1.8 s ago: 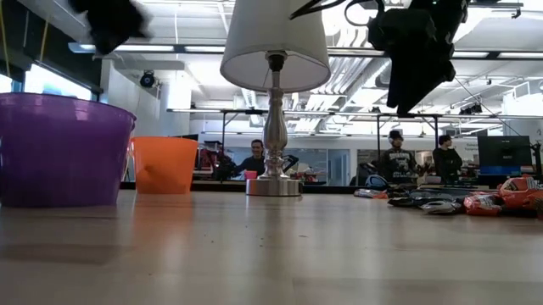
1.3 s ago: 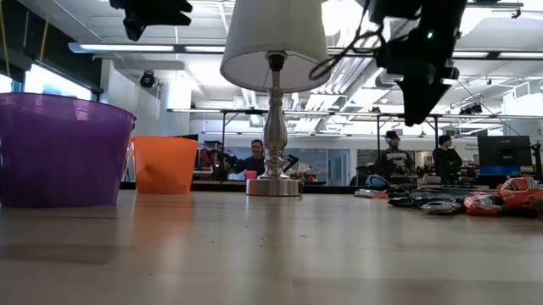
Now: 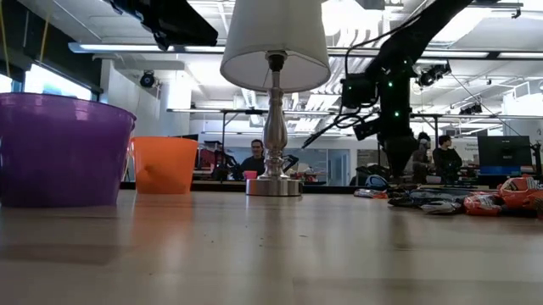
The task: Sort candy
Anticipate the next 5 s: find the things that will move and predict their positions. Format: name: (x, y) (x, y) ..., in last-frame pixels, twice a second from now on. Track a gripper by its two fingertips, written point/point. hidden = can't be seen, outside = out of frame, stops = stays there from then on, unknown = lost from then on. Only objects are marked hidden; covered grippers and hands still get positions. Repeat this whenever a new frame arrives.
brown wrapped candy bar: (392, 194) (392, 194) (392, 194) (379, 168) (360, 132) (332, 82) (303, 33) (290, 16) (280, 8) hidden hidden
robot's left gripper: (217, 43)/(217, 38) (218, 49)/(219, 44) (218, 49)/(219, 44) (219, 47)/(219, 41) (221, 52)/(222, 46) (260, 33)/(260, 25) (266, 15)/(265, 9) (268, 5)/outside (267, 10)/outside (268, 5)/outside outside
robot's right gripper: (395, 178)/(393, 173) (398, 198)/(394, 193) (397, 201)/(396, 200) (389, 185)/(389, 185) (334, 104)/(334, 104) (299, 23)/(299, 23) (293, 12)/(293, 12) (290, 11)/(290, 11) outside outside outside

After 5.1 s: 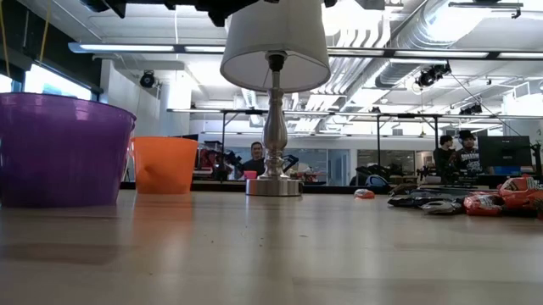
brown wrapped candy bar: hidden hidden hidden (263, 3) (217, 27) (147, 65) (107, 92) (109, 97) hidden hidden hidden
robot's left gripper: outside outside outside outside (231, 48)/(231, 48) (131, 78)/(132, 78) (82, 103)/(83, 102) (81, 106)/(82, 100) (169, 73)/(169, 65) (231, 67)/(232, 62) (245, 83)/(246, 78)
robot's right gripper: outside outside outside outside (324, 4)/(328, 20) (350, 40)/(360, 50) (351, 57)/(362, 62) (371, 77)/(380, 80) (397, 86)/(406, 88) (421, 106)/(427, 105) (410, 153)/(414, 151)

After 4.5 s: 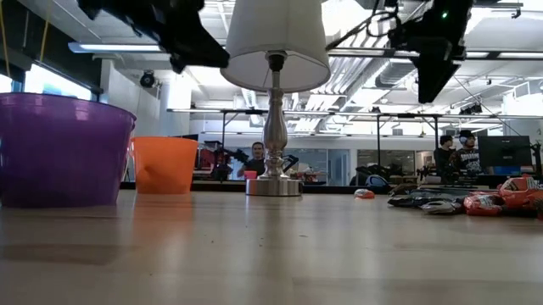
dark wrapped candy bar: (404, 198) (404, 198) (404, 198) (404, 198) (404, 198) (401, 189) (394, 166) (339, 75) (313, 41) (298, 26) (283, 11)
robot's left gripper: (228, 66)/(229, 60) (245, 83)/(246, 78) (246, 84)/(247, 79) (245, 85)/(246, 81) (245, 85)/(246, 81) (246, 83)/(247, 79) (248, 76)/(248, 70) (261, 37)/(260, 30) (267, 3)/outside outside outside
robot's right gripper: (422, 104)/(429, 103) (409, 149)/(413, 147) (396, 182)/(395, 176) (400, 184)/(401, 180) (403, 198)/(404, 194) (403, 197)/(404, 197) (397, 174)/(397, 174) (333, 77)/(333, 78) (294, 9)/(294, 9) (287, 11)/(287, 11) (275, 4)/(275, 5)

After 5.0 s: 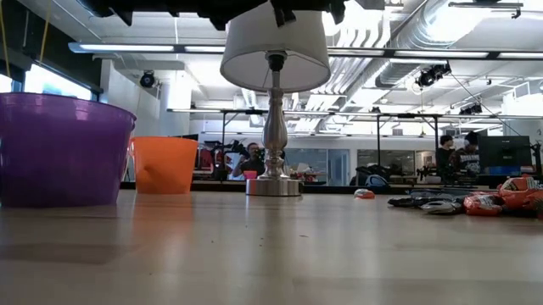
dark wrapped candy bar: (283, 11) (273, 7) (271, 7) (273, 8) (273, 6) (273, 6) (268, 5) hidden hidden hidden hidden
robot's left gripper: outside outside (284, 7)/outside (285, 10)/(285, 2) (285, 6)/(285, 5) (285, 5)/(285, 5) (278, 8)/(278, 8) (198, 72)/(198, 72) (85, 106)/(85, 106) (69, 120)/(70, 116) (173, 70)/(174, 64)
robot's right gripper: (275, 4)/(275, 5) (268, 1)/(268, 1) outside outside outside outside outside (340, 9)/(343, 25) (359, 37)/(365, 48) (365, 43)/(370, 54) (385, 73)/(392, 80)

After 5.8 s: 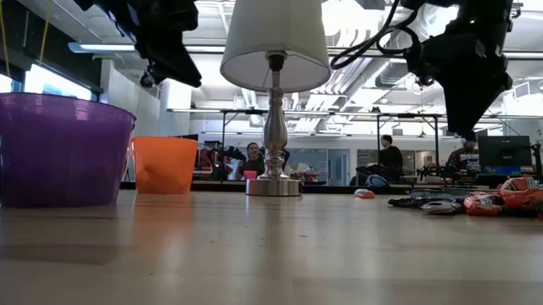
robot's left gripper: (199, 85)/(200, 80) (187, 87)/(188, 85) (190, 66)/(192, 63) (194, 79)/(195, 75) (200, 45)/(200, 39) (203, 42)/(203, 38) (206, 39)/(205, 34) (206, 39)/(204, 36) (180, 49)/(178, 46) (157, 28)/(155, 24) (156, 30)/(154, 26)
robot's right gripper: (452, 134)/(461, 137) (384, 125)/(395, 134) (391, 121)/(402, 132) (417, 162)/(421, 167) (430, 169)/(433, 170) (435, 171)/(439, 169) (443, 166)/(434, 162) (432, 171)/(445, 170) (433, 179)/(450, 179) (427, 196)/(443, 199) (426, 174)/(438, 174)

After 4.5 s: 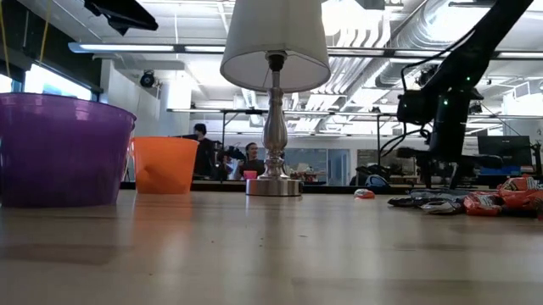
silvery wrapped candy bar: (426, 193) (426, 193) (426, 193) (426, 193) (426, 193) (426, 193) (426, 193) (426, 193) (430, 190) (448, 177) (466, 164)
robot's left gripper: (157, 28)/(155, 24) (156, 30)/(154, 26) (159, 27)/(158, 24) (161, 25)/(160, 22) (164, 21)/(163, 18) (164, 21)/(163, 18) (164, 21)/(163, 18) (164, 22)/(163, 19) (164, 22)/(163, 19) (164, 23)/(163, 19) (162, 17)/(161, 12)
robot's right gripper: (427, 196)/(443, 199) (426, 174)/(438, 174) (443, 174)/(447, 171) (437, 171)/(437, 167) (439, 169)/(438, 165) (447, 184)/(447, 181) (453, 198)/(452, 194) (451, 198)/(451, 198) (416, 186)/(417, 186) (408, 151)/(408, 151) (451, 156)/(451, 155)

